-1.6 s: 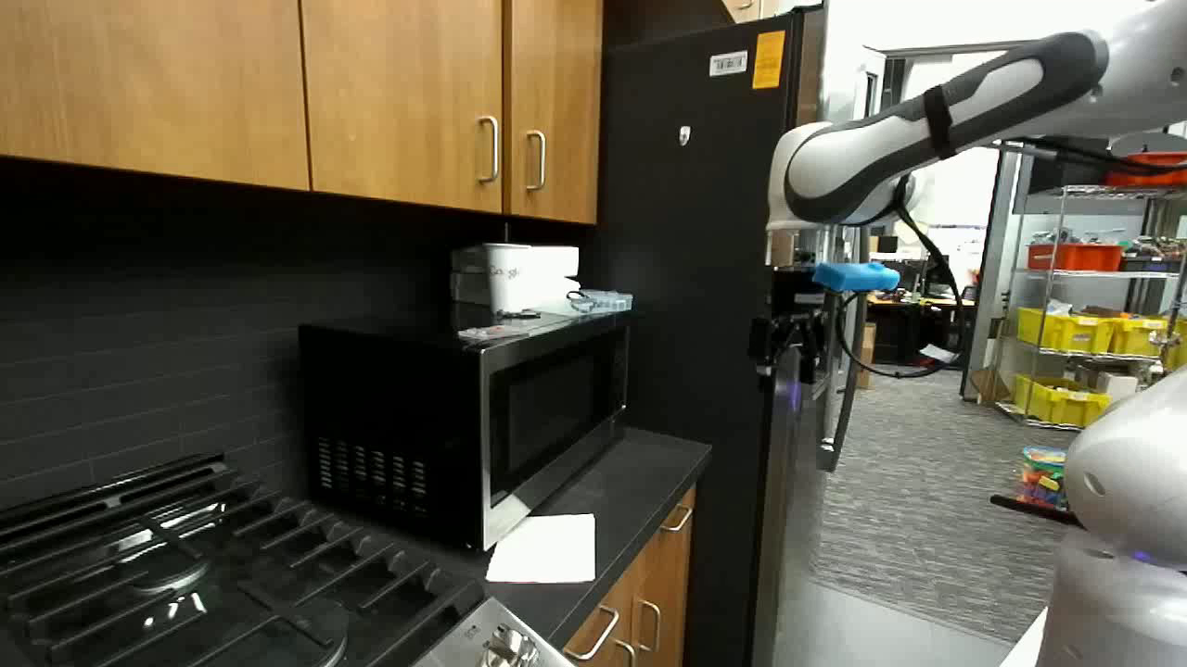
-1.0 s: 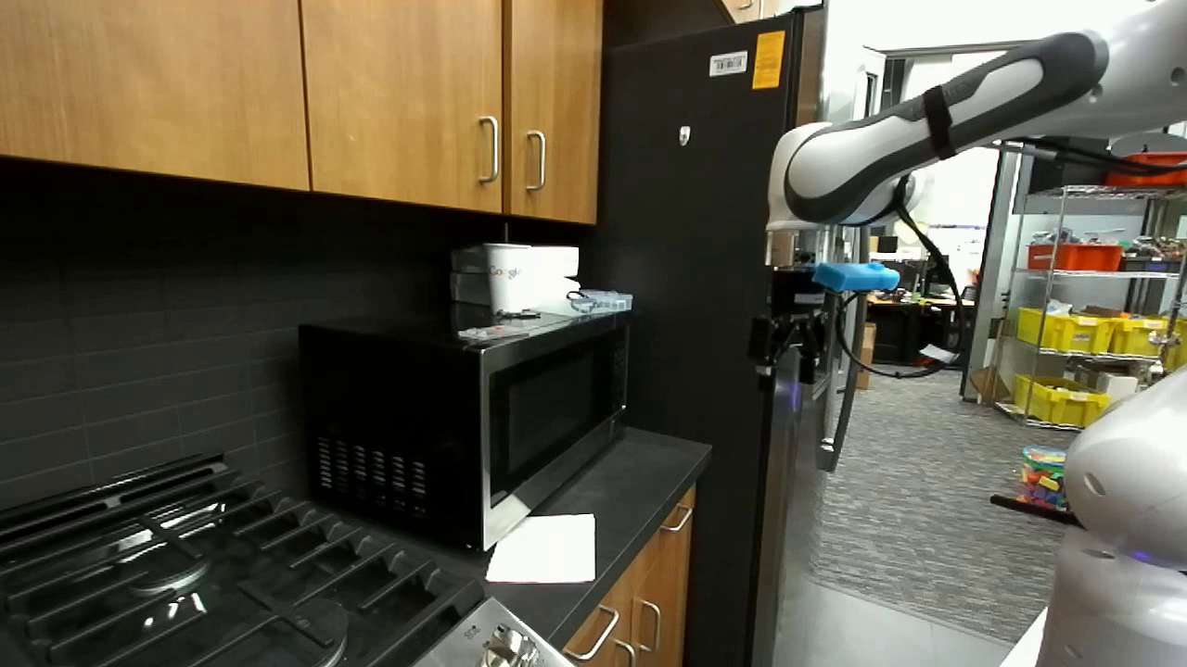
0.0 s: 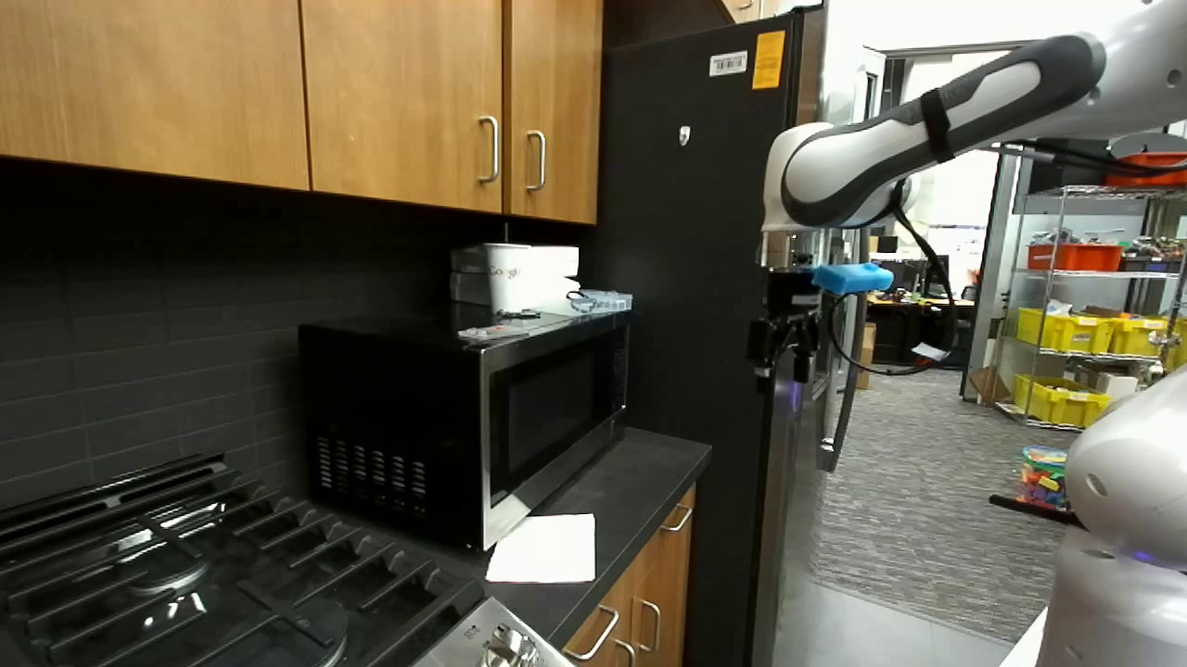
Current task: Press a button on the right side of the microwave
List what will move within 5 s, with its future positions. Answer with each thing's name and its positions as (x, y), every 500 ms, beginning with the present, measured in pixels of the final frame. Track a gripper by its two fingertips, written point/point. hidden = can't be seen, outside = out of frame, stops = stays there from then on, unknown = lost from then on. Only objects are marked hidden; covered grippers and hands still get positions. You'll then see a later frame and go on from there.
gripper: (798, 382)/(766, 392) (778, 383)/(754, 397) (754, 382)/(730, 396) (720, 397)/(686, 410) (714, 378)/(678, 390) (724, 367)/(695, 385) (740, 383)/(724, 398) (708, 398)/(704, 402) (659, 405)/(659, 405) (643, 436)/(642, 436) (666, 434)/(666, 434)

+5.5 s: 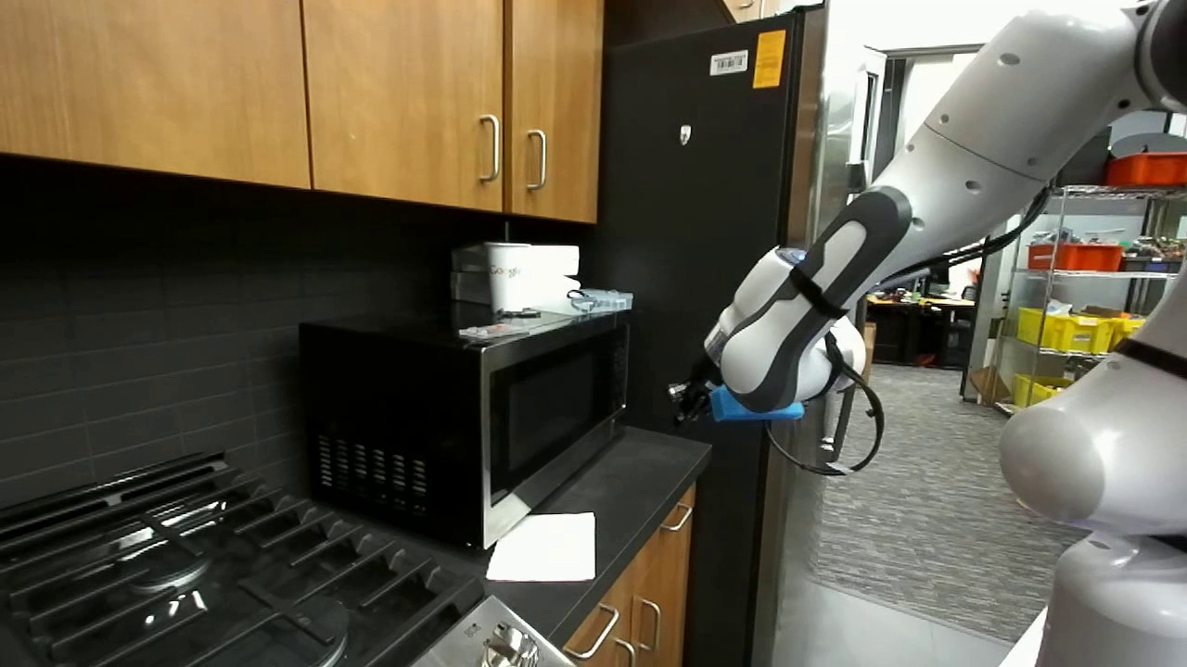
gripper: (678, 426)/(677, 426) (681, 409)/(680, 408) (660, 390)/(660, 390) (664, 400)/(663, 400) (666, 390)/(665, 390) (684, 381)/(684, 381) (703, 376)/(703, 376) (697, 388)/(697, 387) (675, 380)/(675, 379) (657, 373)/(656, 372) (643, 371)/(643, 371)

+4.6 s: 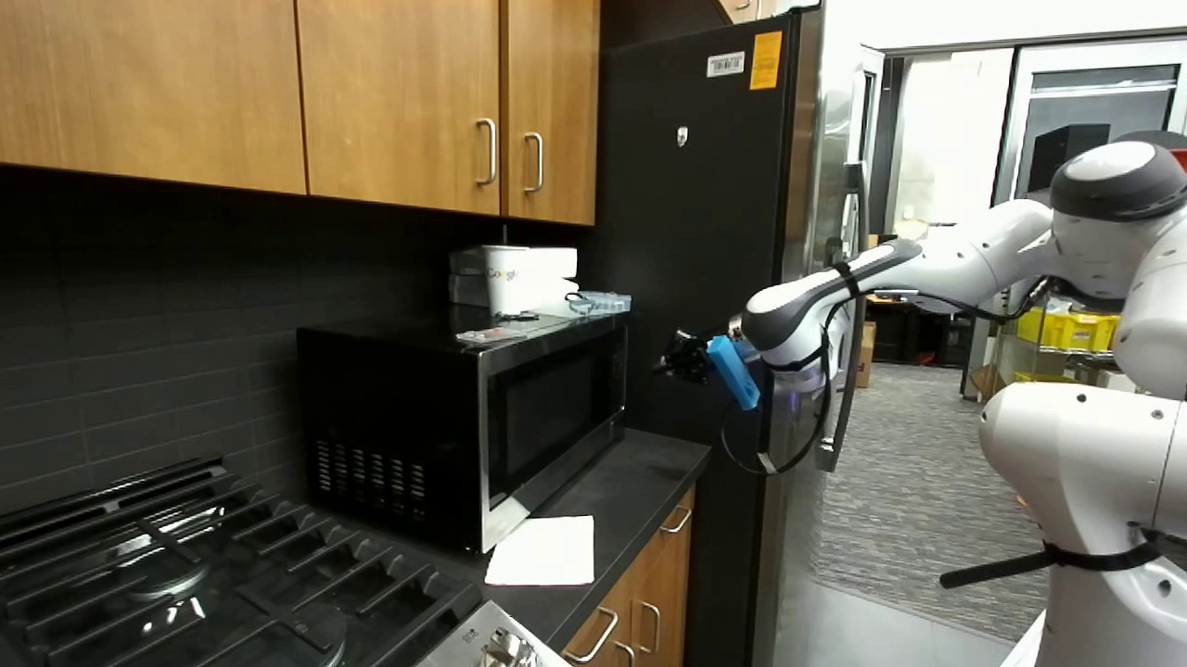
gripper: (654, 371)/(653, 370) (640, 374)/(640, 373) (630, 381)/(630, 380) (637, 380)/(637, 380) (639, 384)/(639, 383) (636, 385)/(636, 384) (636, 381)/(636, 381) (625, 382)/(624, 382) stops

